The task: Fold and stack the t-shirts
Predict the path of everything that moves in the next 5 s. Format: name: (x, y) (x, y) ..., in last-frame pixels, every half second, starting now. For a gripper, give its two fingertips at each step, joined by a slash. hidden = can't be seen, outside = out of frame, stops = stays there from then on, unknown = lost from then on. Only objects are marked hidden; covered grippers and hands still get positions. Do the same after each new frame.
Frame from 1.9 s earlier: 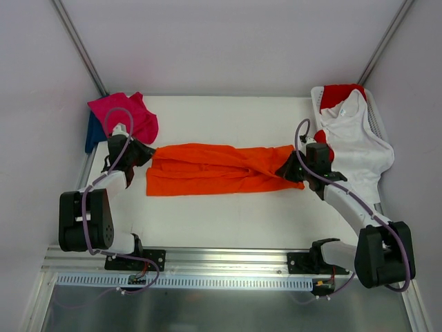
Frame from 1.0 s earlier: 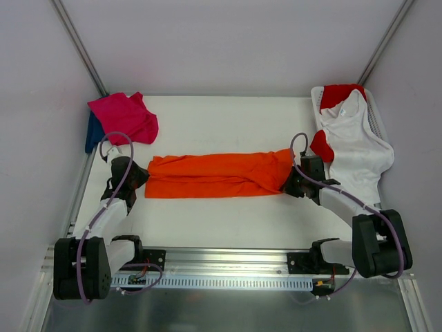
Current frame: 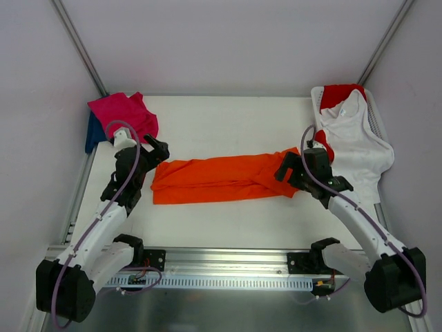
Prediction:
orange t-shirt: (227, 178) (227, 178) (227, 178) (225, 175) (219, 166) (216, 160) (216, 160) (216, 160) (216, 160) (221, 165) (239, 173)
robot's left gripper: (146, 155)/(166, 144) (252, 138)/(252, 138) (281, 170)/(281, 170) (276, 181)/(277, 182) (255, 148)/(255, 148) (208, 122)/(209, 122) (183, 98)/(205, 102) (147, 109)/(171, 109) (144, 116)/(168, 112) (144, 120)/(168, 115) (148, 121)/(172, 116)
robot's right gripper: (276, 174)/(297, 182) (283, 173)/(305, 180) (292, 177)/(315, 186) (293, 178)/(316, 187) (292, 179)/(315, 188) (291, 180)/(314, 188) (244, 164)/(260, 165) (191, 181)/(191, 181) (181, 196)/(181, 196) (209, 206)/(209, 206) (254, 217)/(254, 217)

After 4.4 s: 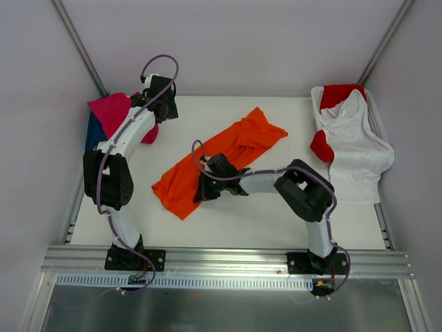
orange t-shirt: (217, 163) (236, 172) (248, 178) (249, 178) (248, 178) (245, 174) (240, 167) stops
robot's left gripper: (144, 120)/(168, 115) (147, 121)/(171, 116) (153, 121)/(176, 116) (237, 120)/(241, 120) (250, 139)/(250, 139) (238, 135)/(239, 135) (217, 119)/(219, 120) (190, 107)/(215, 107) (197, 207)/(216, 202) (215, 215)/(230, 210) (217, 228)/(230, 224)
robot's right gripper: (195, 201)/(195, 201) (242, 213)/(242, 213) (271, 227)/(286, 229) (266, 206)/(291, 209) (267, 206)/(292, 210) (268, 205)/(293, 209) (269, 204)/(295, 208) (261, 190)/(287, 190) (263, 210)/(285, 212) (264, 209)/(283, 214) (267, 213)/(281, 218)

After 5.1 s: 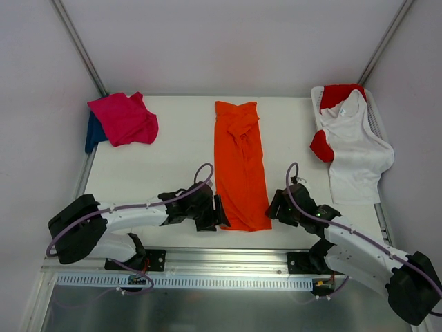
orange t-shirt: (240, 167) (240, 167) (241, 167) (242, 166) (242, 164) (241, 156) (237, 149) (237, 147) stops
robot's left gripper: (217, 228)/(229, 224) (224, 222)/(236, 219) (230, 221)/(231, 221) (228, 217)/(228, 217) (231, 207)/(231, 207) (232, 185)/(233, 185) (230, 161)/(230, 161) (229, 152)/(230, 151) (218, 153)/(232, 144) (215, 153)/(233, 142) (204, 152)/(222, 142)
robot's right gripper: (266, 213)/(279, 217) (260, 210)/(270, 214) (266, 214)/(266, 214) (268, 210)/(268, 210) (271, 210)/(271, 210) (265, 191)/(265, 191) (260, 172)/(260, 172) (256, 156)/(256, 156) (253, 149)/(259, 151) (248, 153)/(268, 159) (242, 152)/(263, 156)

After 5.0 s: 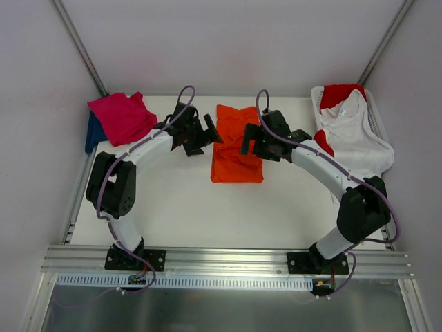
robot's left gripper: (204, 152)/(222, 142) (196, 165)/(215, 154) (190, 171)/(210, 161) (186, 174)/(206, 164) (186, 176)/(206, 166) (185, 177)/(205, 168) (185, 177)/(205, 168) (187, 181)/(205, 170) (201, 179)/(215, 166) (211, 175)/(224, 163) (215, 175)/(225, 165)
robot's right gripper: (241, 152)/(263, 156) (233, 157)/(253, 161) (229, 162)/(244, 164) (231, 166)/(242, 168) (232, 154)/(243, 156) (243, 124)/(259, 128) (243, 92)/(263, 96) (262, 156)/(281, 162) (256, 173)/(271, 182) (247, 168)/(261, 176) (254, 175)/(254, 176)

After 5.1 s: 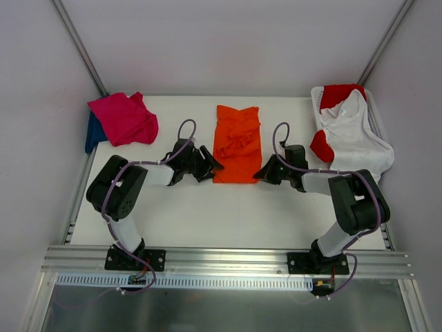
orange t-shirt: (237, 145) (237, 149) (235, 155) (231, 159) (230, 144) (229, 130) (228, 120) (225, 113) (225, 108) (224, 105) (222, 104)
robot's left gripper: (216, 175)/(224, 167) (221, 178)/(221, 177) (217, 189)/(217, 188) (214, 179)/(215, 179) (213, 144)/(214, 144) (212, 129)/(212, 129) (209, 116)/(209, 116) (208, 105)/(208, 105) (207, 103)/(207, 103) (206, 97)/(206, 97) (202, 94)/(206, 91)
robot's right gripper: (254, 176)/(254, 176) (251, 180)/(251, 180) (247, 195)/(247, 195) (254, 177)/(254, 177) (252, 151)/(252, 151) (251, 125)/(251, 125) (246, 111)/(246, 111) (240, 102)/(240, 102) (240, 98)/(240, 98) (240, 90)/(241, 91) (234, 85)/(245, 89)

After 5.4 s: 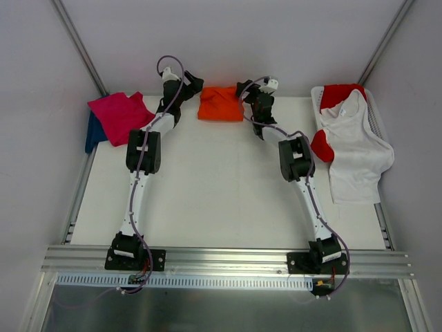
orange t-shirt: (221, 104) (221, 104) (221, 104) (221, 104) (221, 104) (221, 104) (222, 104) (222, 101) (202, 95) (163, 90) (138, 106)
robot's left gripper: (188, 89)/(202, 80) (177, 95)/(191, 85) (200, 150)/(216, 144) (186, 177)/(203, 172) (185, 186)/(202, 181) (178, 175)/(197, 166) (206, 139)/(217, 125) (223, 117)/(226, 103) (216, 98)/(216, 97) (171, 84)/(173, 83) (136, 106)/(137, 105)
robot's right gripper: (239, 83)/(255, 88) (241, 72)/(250, 73) (218, 101)/(218, 101) (220, 101)/(220, 101) (234, 91)/(234, 91) (254, 95)/(272, 103) (311, 100)/(331, 114) (303, 132)/(325, 145) (293, 140)/(315, 151) (285, 146)/(306, 156) (280, 147)/(300, 156)

